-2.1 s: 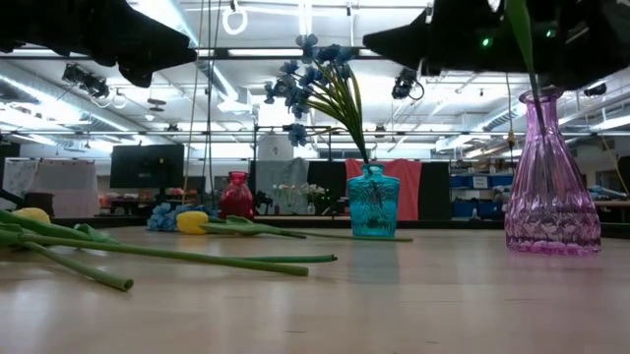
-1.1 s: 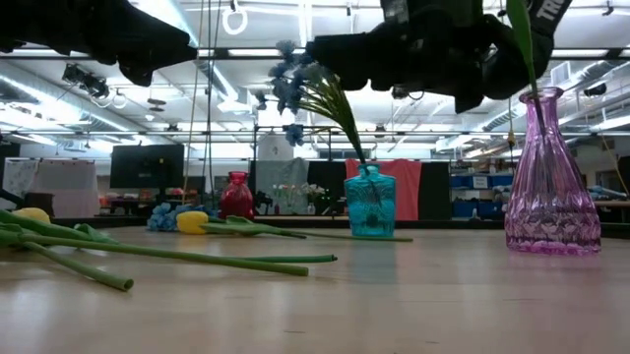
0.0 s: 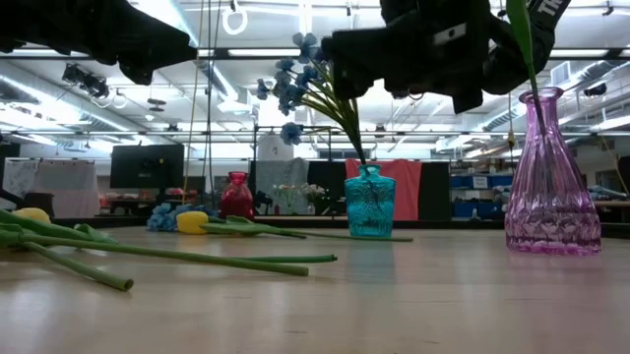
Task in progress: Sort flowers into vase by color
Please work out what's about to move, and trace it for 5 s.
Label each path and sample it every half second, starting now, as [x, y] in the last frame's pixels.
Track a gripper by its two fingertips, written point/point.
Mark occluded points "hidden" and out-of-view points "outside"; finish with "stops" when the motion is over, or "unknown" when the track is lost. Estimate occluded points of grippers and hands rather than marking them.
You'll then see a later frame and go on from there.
blue flower bunch: [324, 103] [323, 102] [322, 102] [325, 102] [330, 103] [333, 105] [335, 107] stops
robot's right gripper: [334, 40]/[324, 45] [338, 129]/[330, 133] [360, 135]/[350, 142] [350, 168]/[340, 174] [356, 205]/[347, 209] [345, 215]/[340, 217] [336, 221]/[334, 221] [332, 222]/[332, 222] [340, 232]/[341, 230] [339, 233]/[340, 231] [348, 241]/[348, 238]

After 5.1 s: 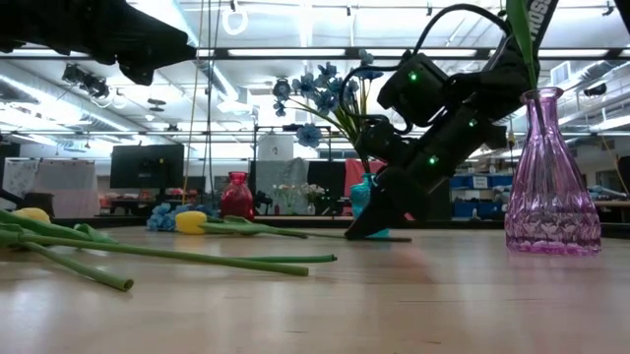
yellow tulip: [274, 229] [278, 221] [278, 182] [284, 69] [295, 95] [302, 209] [303, 232] [303, 232] [303, 232] [308, 232] [310, 211]
robot's left gripper: [195, 50]/[186, 37] [193, 19]/outside [186, 2]/outside [176, 3]/outside [221, 16]/outside [231, 17]/outside [232, 26]/[222, 5] [232, 32]/[222, 13] [232, 36]/[223, 18] [230, 36]/[221, 18] [225, 28]/[213, 9]
robot's right gripper: [350, 242]/[350, 240] [358, 243]/[358, 243] [379, 176]/[379, 176] [374, 74]/[374, 74] outside [383, 50]/[382, 53] [398, 125]/[395, 128] [363, 152]/[361, 155] [345, 207]/[344, 209] [340, 246]/[341, 244] [347, 244]/[347, 244]

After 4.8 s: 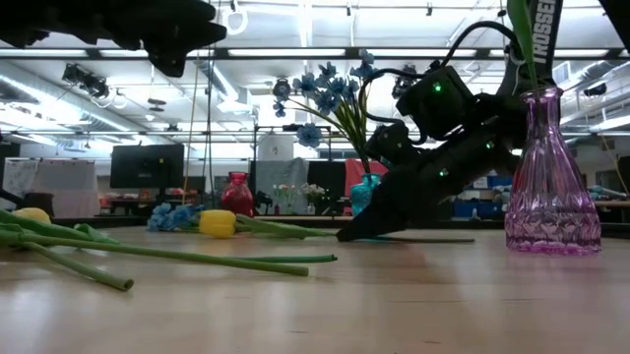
yellow tulip: [311, 231] [307, 182] [317, 85] [382, 4] [381, 6] [362, 10] [352, 17] [347, 23] [345, 28] stops
robot's left gripper: [225, 29]/[214, 10] [225, 29]/[215, 10] [225, 29]/[215, 10] [237, 19]/outside outside outside outside [351, 10]/[351, 7] [357, 12]/[357, 9] [354, 26]/[354, 24] [358, 9]/[358, 7]
robot's right gripper: [346, 254]/[346, 254] [345, 188]/[344, 188] [347, 100]/[347, 100] outside outside [357, 0]/[357, 1] [352, 10]/[352, 11] [358, 37]/[355, 49] [346, 37]/[343, 50] [358, 44]/[352, 59] [345, 28]/[340, 45]

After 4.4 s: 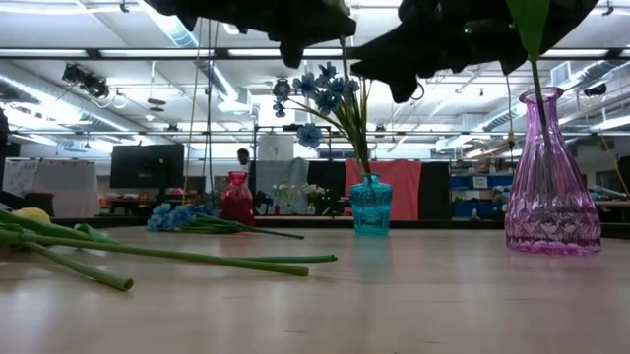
yellow tulip: [343, 31] [345, 31] [347, 31] [372, 19] [430, 2] [478, 2] [512, 2] [524, 20] [537, 38] [535, 55] [530, 73]
robot's left gripper: [354, 27]/[354, 25] [358, 9]/[358, 6] [358, 10]/[358, 7] [358, 15]/outside [342, 41]/[341, 20] [332, 52]/[330, 29] [319, 70]/[319, 51] [321, 62]/[321, 41] [318, 65]/[318, 45] [316, 69]/[318, 51] [316, 69]/[318, 52]
robot's right gripper: [356, 52]/[351, 67] [349, 30]/[343, 47] [342, 32]/[340, 36] [350, 14]/[350, 15] outside outside outside outside outside outside/[523, 13] [535, 34]/[501, 65]

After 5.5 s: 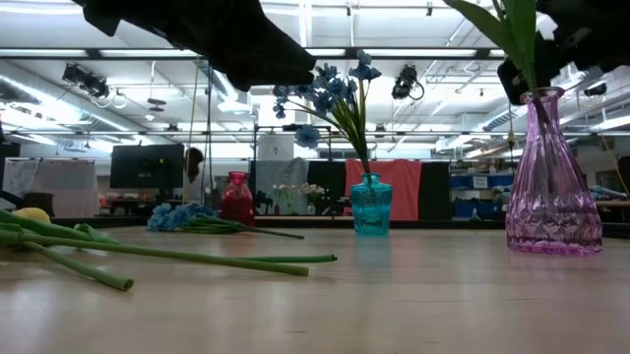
robot's left gripper: [313, 75]/[314, 60] [291, 22]/[287, 4] [243, 31]/[235, 12] [211, 13]/outside [206, 12]/outside [198, 51]/[184, 35] [202, 97]/[196, 87] [215, 141]/[214, 138] [237, 184]/[237, 186] [260, 206]/[261, 213] [252, 229]/[248, 236]
robot's right gripper: [547, 10]/[508, 44] outside/[469, 14] [432, 66]/[435, 67] [396, 95]/[398, 94] [378, 112]/[376, 116] [373, 113]/[370, 120] [375, 122]/[373, 129] [389, 110]/[387, 117] [401, 97]/[399, 104] [400, 102]/[398, 109] [399, 104]/[398, 111]

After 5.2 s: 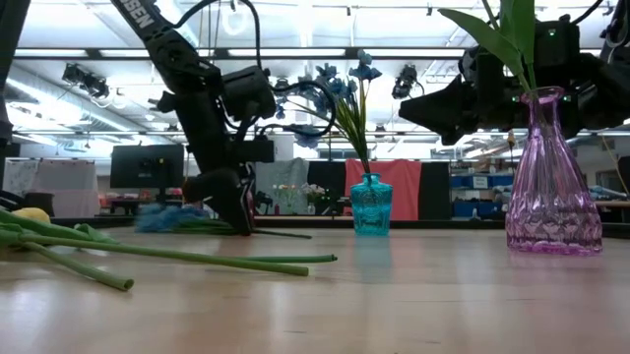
blue flower bunch: [207, 223] [189, 197] [212, 116] [242, 28] [254, 16] [276, 15] [283, 18] [301, 39] [291, 26] [282, 13] [274, 3]
robot's left gripper: [250, 235]/[248, 238] [253, 188]/[253, 188] [274, 55]/[274, 54] outside outside outside outside outside outside outside outside
robot's right gripper: [399, 106]/[398, 112] [400, 110]/[398, 116] [392, 87]/[390, 96] [381, 56]/[382, 67] outside outside outside outside outside outside outside

